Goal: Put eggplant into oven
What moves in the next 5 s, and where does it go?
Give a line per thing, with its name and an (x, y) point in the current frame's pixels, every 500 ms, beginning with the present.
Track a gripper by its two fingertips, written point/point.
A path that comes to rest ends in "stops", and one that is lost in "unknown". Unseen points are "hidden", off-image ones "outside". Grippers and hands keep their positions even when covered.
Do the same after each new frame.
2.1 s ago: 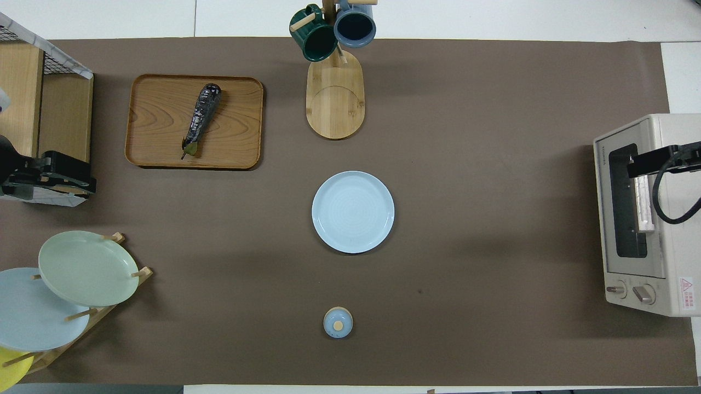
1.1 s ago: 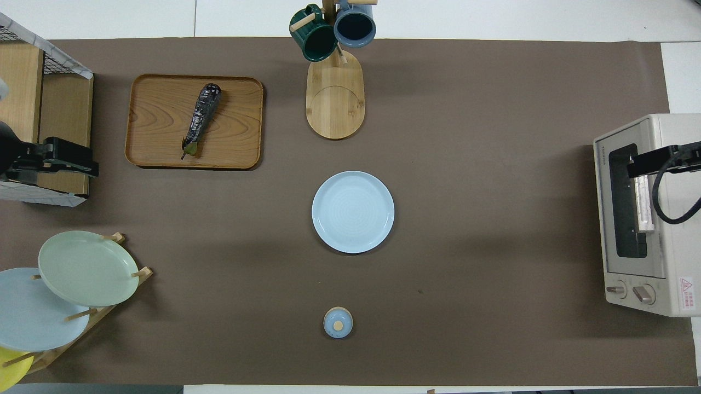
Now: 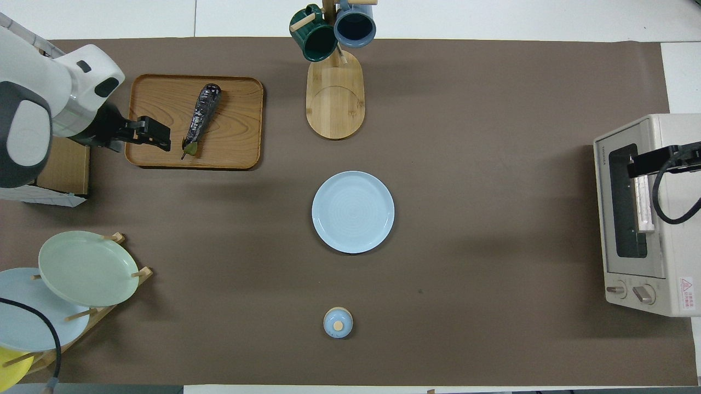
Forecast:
dark purple eggplant: (202, 118) (202, 118) (202, 118) (205, 118) (220, 123) (302, 180) (351, 217) stops
oven door with glass window: (630, 199) (630, 199) (630, 199) (630, 199) (630, 199) (629, 199) (623, 200) (598, 201) (577, 204) (570, 205) (568, 206)
robot's left gripper: (189, 134)/(149, 130) (210, 122)/(174, 117) (216, 126)/(183, 117) (207, 123)/(196, 120) (225, 133)/(213, 132) (309, 183)/(296, 183) (356, 220)/(344, 220) (360, 218)/(335, 217) (273, 168)/(229, 172) (167, 158)/(118, 160) (140, 191)/(84, 192)
robot's right gripper: (690, 164)/(633, 170) (690, 164)/(633, 170) (682, 166)/(638, 168) (651, 178)/(651, 178) (654, 191)/(653, 191) (648, 200)/(647, 200) (633, 203)/(632, 203) (579, 201)/(579, 201) (542, 203)/(542, 203) (525, 203)/(524, 203) (473, 190)/(472, 190)

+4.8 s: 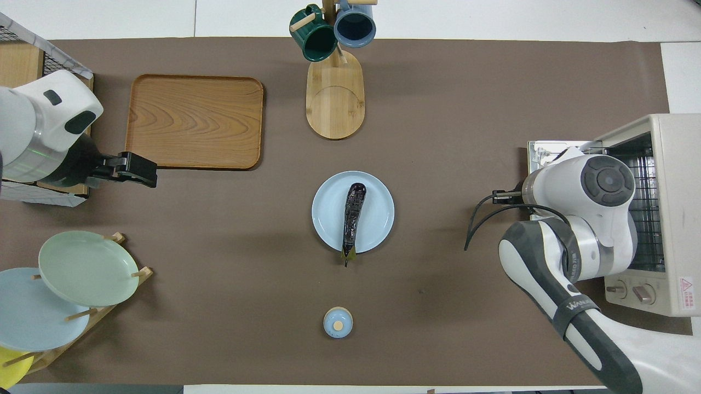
dark purple eggplant: (353, 220) (353, 220) hidden (353, 220) (353, 220) (361, 220) (391, 208) (421, 187) hidden hidden hidden
light blue plate: (353, 212) (353, 212) (353, 212) (353, 212) (352, 212) (361, 213) (392, 201) (436, 181) (538, 183) (605, 194) (618, 201)
robot's left gripper: (150, 179)/(96, 180) (137, 194)/(80, 195) (129, 193)/(70, 194) (130, 192)/(72, 193) (125, 191)/(67, 193) (121, 191)/(63, 193) stops
robot's right gripper: (510, 198)/(509, 198) (397, 190)/(394, 190) (316, 183)/(299, 184) (322, 203)/(309, 204) (317, 214)/(305, 216) (319, 218)/(317, 219) (366, 197)/(364, 197) (523, 169)/(522, 170) (550, 192)/(549, 192) (588, 208)/(586, 208) (586, 212)/(579, 214)

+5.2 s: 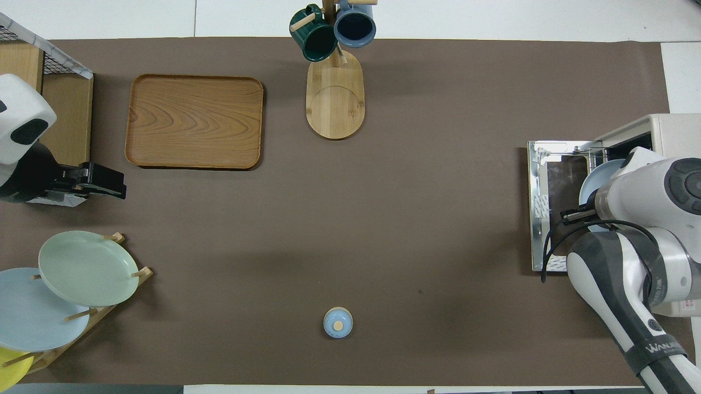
light blue plate: (619, 199) hidden (640, 199) (640, 199) (640, 199) (640, 199) hidden (640, 199) stops
oven door with glass window: (568, 206) (568, 206) (568, 206) (568, 206) (570, 205) (582, 204) (624, 200) (629, 199) stops
robot's right gripper: (585, 202)/(562, 208) (541, 178)/(533, 179) (496, 190)/(496, 190) (516, 203)/(515, 203) (526, 206)/(525, 206) (547, 194)/(547, 194) (631, 188)/(631, 188) (665, 199)/(656, 202) (665, 196)/(634, 204) (664, 189)/(613, 206) (681, 187)/(627, 201)

